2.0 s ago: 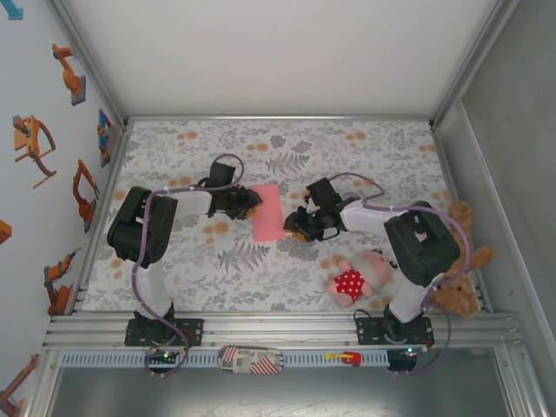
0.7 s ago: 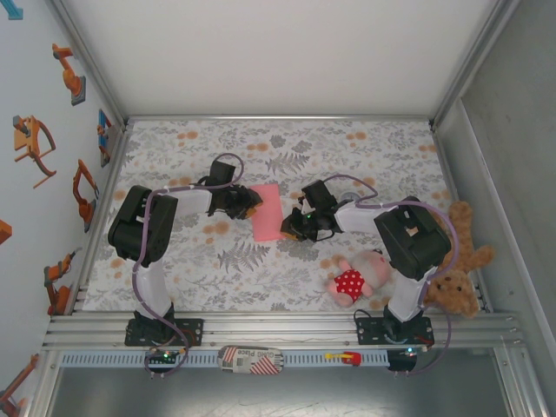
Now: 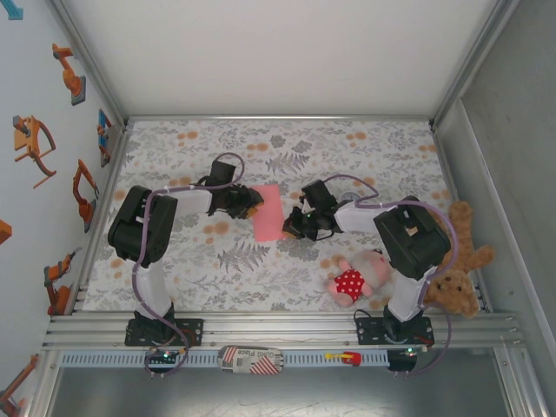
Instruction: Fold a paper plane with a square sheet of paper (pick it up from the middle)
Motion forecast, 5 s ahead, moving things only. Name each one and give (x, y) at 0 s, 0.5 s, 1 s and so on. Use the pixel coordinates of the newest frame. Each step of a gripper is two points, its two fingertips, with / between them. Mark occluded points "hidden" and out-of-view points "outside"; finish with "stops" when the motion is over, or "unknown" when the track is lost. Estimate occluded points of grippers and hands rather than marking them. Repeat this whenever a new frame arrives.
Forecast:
robot's right gripper: (283, 231)/(283, 231) (286, 232)/(286, 232) (271, 217)/(271, 217) (267, 222)/(267, 222) stops

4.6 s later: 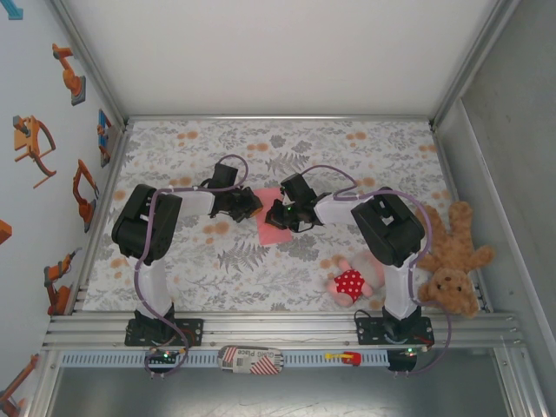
robot's left gripper: (261, 210)/(263, 208) (261, 210)/(263, 208) (260, 205)/(263, 202) (233, 201)/(237, 198) (243, 212)/(246, 210) (261, 216)/(261, 216) stops
robot's right gripper: (267, 222)/(267, 222) (268, 221)/(268, 221) (268, 221)/(268, 221) (261, 218)/(268, 222) (261, 218)/(267, 222) (266, 222)/(266, 222) (266, 222)/(266, 222) (268, 217)/(268, 217) (270, 219)/(270, 219) (290, 213)/(290, 213) (269, 217)/(269, 217)

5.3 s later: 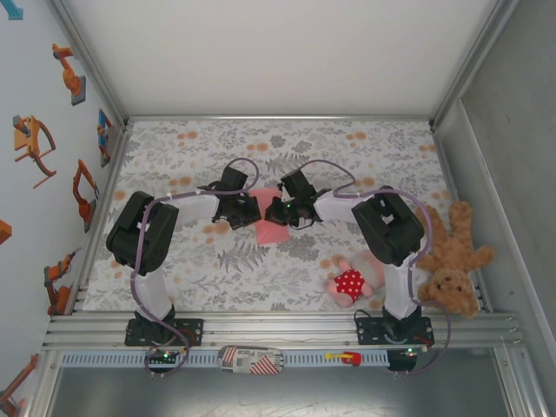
robot's right gripper: (266, 218)/(266, 218) (265, 220)/(265, 220) (272, 228)/(273, 228) (271, 217)/(272, 217) (271, 221)/(271, 221) (291, 216)/(291, 216) (273, 213)/(273, 213) (286, 216)/(286, 216) (273, 213)/(273, 213) (270, 222)/(270, 222) (270, 222)/(270, 222)

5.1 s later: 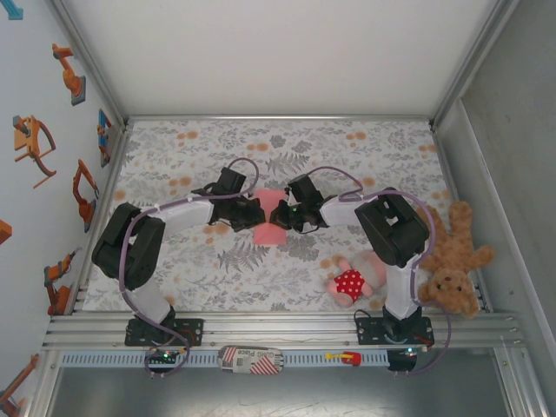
robot's left gripper: (265, 221)/(265, 221) (266, 230)/(267, 230) (268, 230)/(268, 230) (262, 239)/(263, 239) (252, 243)/(253, 243) (263, 232)/(263, 232) (260, 237)/(260, 237) (257, 230)/(264, 227) (258, 223)/(264, 219) stops
robot's right gripper: (270, 222)/(271, 222) (271, 222)/(271, 222) (271, 222)/(271, 222) (271, 222)/(271, 222) (271, 222)/(271, 222) (271, 222)/(271, 222) (272, 223)/(272, 223) (280, 214)/(288, 219) (277, 218)/(287, 223) stops

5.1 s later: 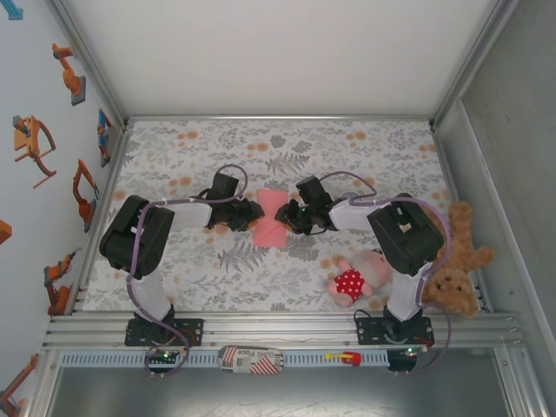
pink folded paper: (271, 218) (271, 218) (271, 218) (263, 202) (256, 185) (251, 174) (251, 175) (243, 186) (230, 200) (219, 211) (219, 211)
robot's left gripper: (258, 222)/(264, 217) (258, 222)/(264, 217) (257, 222)/(263, 217) (235, 218)/(245, 209) (228, 197)/(242, 184) (243, 186)/(247, 177) (243, 184)/(244, 181) (233, 188)/(234, 187) (218, 197)/(221, 197) (226, 209)/(231, 211) (241, 211)/(258, 210)
robot's right gripper: (276, 219)/(283, 224) (275, 215)/(278, 219) (274, 215)/(275, 215) (274, 205)/(274, 205) (261, 171)/(261, 172) (259, 167)/(259, 167) (260, 164)/(261, 166) (287, 170)/(296, 177) (315, 178)/(329, 185) (328, 186)/(343, 191) (323, 195)/(336, 199)

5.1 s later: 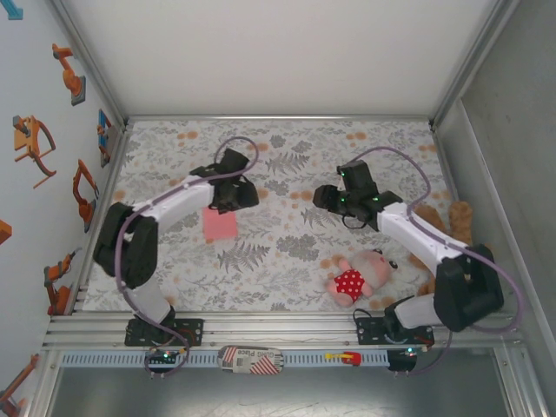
pink folded paper: (219, 211) (219, 211) (220, 211) (234, 212) (257, 212) (266, 212) stops
robot's left gripper: (233, 205)/(253, 201) (176, 214)/(201, 197) (168, 222)/(191, 203) (175, 224)/(197, 206) (205, 228)/(226, 212) (233, 232)/(252, 218) (245, 231)/(254, 224) (251, 231)/(259, 226) (256, 224)/(264, 218) (255, 219)/(260, 215) (257, 219)/(258, 218)
robot's right gripper: (316, 197)/(329, 201) (247, 204)/(255, 204) (221, 205)/(228, 205) (231, 209)/(238, 209) (272, 210)/(278, 210) (269, 207)/(273, 209) (272, 210)/(275, 212) stops

